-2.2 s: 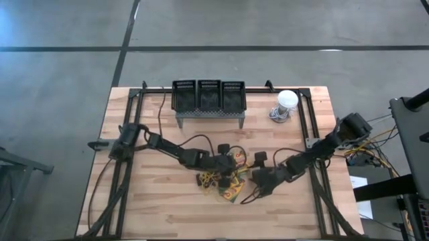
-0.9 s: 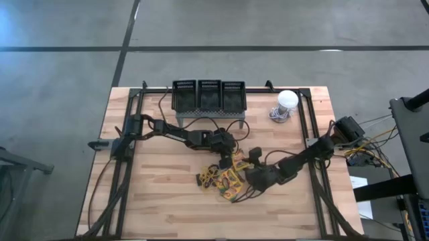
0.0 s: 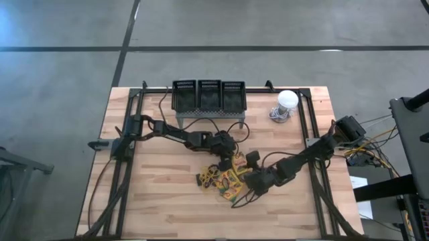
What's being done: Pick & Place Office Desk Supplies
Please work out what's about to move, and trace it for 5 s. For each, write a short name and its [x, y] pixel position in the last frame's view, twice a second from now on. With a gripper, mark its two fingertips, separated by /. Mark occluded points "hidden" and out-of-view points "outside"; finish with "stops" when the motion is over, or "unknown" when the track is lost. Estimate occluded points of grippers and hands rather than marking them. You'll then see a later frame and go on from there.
yellow and green crayon box: [240, 163] [240, 163] [240, 162] [237, 166] [237, 165] [238, 162] [235, 160] [234, 163] [224, 179] [220, 180] [220, 180]
robot's left gripper: [232, 158]/[232, 158] [232, 158]/[232, 158] [232, 160]/[232, 160] [225, 156]/[225, 156] [213, 150]/[213, 150] [229, 159]/[229, 165] [236, 157]/[237, 169] [232, 163]/[232, 164] [217, 181]/[216, 183] [215, 179]/[214, 181] [215, 179]/[214, 180]
robot's right gripper: [245, 177]/[243, 168] [244, 179]/[243, 171] [244, 170]/[244, 166] [245, 168]/[245, 168] [242, 162]/[242, 162] [247, 155]/[247, 155] [240, 159]/[240, 158] [239, 164]/[239, 162] [249, 176]/[245, 167] [235, 173]/[228, 168] [225, 168]/[218, 169]

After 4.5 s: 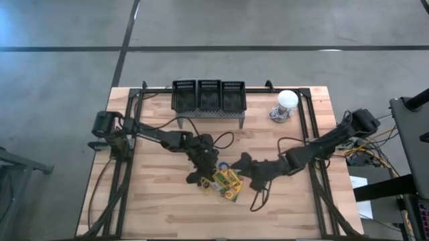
yellow and green crayon box: [220, 180] [220, 180] [220, 180] [220, 179] [220, 179] [221, 177] [224, 173] [227, 172] [229, 170] [230, 167] [230, 164]
robot's left gripper: [214, 179]/[214, 181] [214, 179]/[214, 180] [215, 178]/[214, 180] [215, 179]/[214, 180] [215, 178]/[214, 180] [217, 177]/[215, 179] [220, 158]/[216, 167] [221, 148]/[221, 159] [227, 155]/[227, 165] [227, 157]/[227, 167] [228, 148]/[230, 156]
robot's right gripper: [236, 173]/[229, 168] [225, 168]/[218, 169] [233, 174]/[225, 176] [231, 172]/[224, 178] [230, 171]/[222, 179] [225, 170]/[219, 176] [225, 172]/[224, 172] [235, 164]/[235, 163] [233, 161]/[233, 159] [239, 154]/[239, 152] [235, 155]/[234, 154]

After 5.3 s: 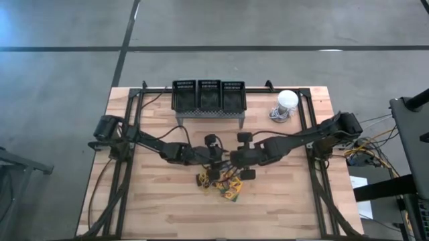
yellow and green crayon box: [229, 162] [233, 153] [236, 155] [235, 156] [234, 154] [231, 152] [234, 153] [239, 151] [242, 134] [232, 104] [228, 83]
robot's left gripper: [229, 152]/[230, 161] [232, 152]/[233, 159] [232, 156]/[233, 157] [232, 156]/[232, 158] [229, 154]/[230, 156] [231, 153]/[231, 155] [231, 154]/[231, 157] [225, 151]/[226, 158] [220, 162]/[220, 170] stops
robot's right gripper: [235, 156]/[235, 155] [234, 155]/[235, 154] [234, 157]/[234, 155] [235, 164]/[234, 156] [239, 163]/[238, 154] [240, 158]/[241, 149] [236, 157]/[236, 153] [240, 154]/[240, 153] [244, 138]/[244, 137] [229, 94]/[229, 93] [229, 77]/[229, 76]

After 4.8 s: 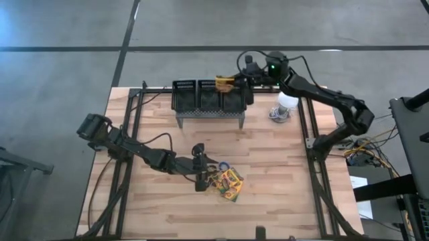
yellow and green crayon box: [225, 84] [231, 82] [232, 83] [233, 84] [231, 84] [232, 87] [233, 99] stops
robot's right gripper: [227, 80]/[227, 79] [233, 81]/[233, 80] [236, 80]/[236, 79] [236, 81]/[236, 80] [231, 81]/[231, 80] [232, 82]/[232, 78] [237, 72]/[238, 66] [236, 114]/[236, 107] [245, 165]/[244, 160] [240, 168]/[239, 165] [231, 173]/[230, 170]

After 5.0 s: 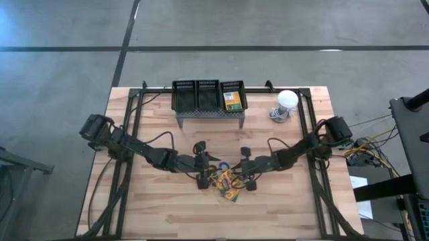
robot's left gripper: [220, 161]/[221, 169] [220, 161]/[220, 169] [220, 161]/[220, 168] [220, 163]/[220, 171] [207, 165]/[208, 172] [204, 171]/[204, 176] [206, 168]/[206, 169] [204, 167]/[204, 168] [202, 171]/[201, 176] [200, 171]/[198, 178] [201, 173]/[200, 179]

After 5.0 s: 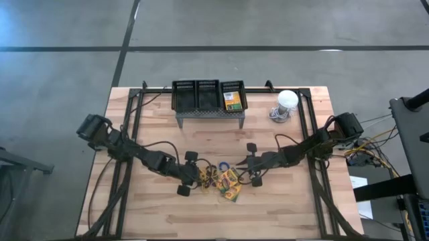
yellow rubber band: [203, 176] [203, 176] [202, 175] [200, 166] [192, 124] [186, 91] [187, 98] stops
robot's left gripper: [201, 173]/[200, 179] [200, 178]/[200, 178] [203, 172]/[203, 172] [203, 164]/[203, 164] [203, 122]/[203, 122] [186, 81]/[186, 81] [183, 85]/[186, 89] [194, 113]/[195, 118] [197, 171]/[196, 175] [207, 171]/[207, 175] [218, 166]/[218, 169]
robot's right gripper: [236, 168]/[236, 166] [236, 168]/[236, 166] [236, 168]/[236, 166] [236, 168]/[236, 166] [236, 168]/[236, 166] [236, 168]/[236, 166] [236, 168]/[236, 166] [236, 168]/[236, 166] [235, 173]/[234, 170] [232, 190]/[228, 180] [228, 191]/[225, 182]

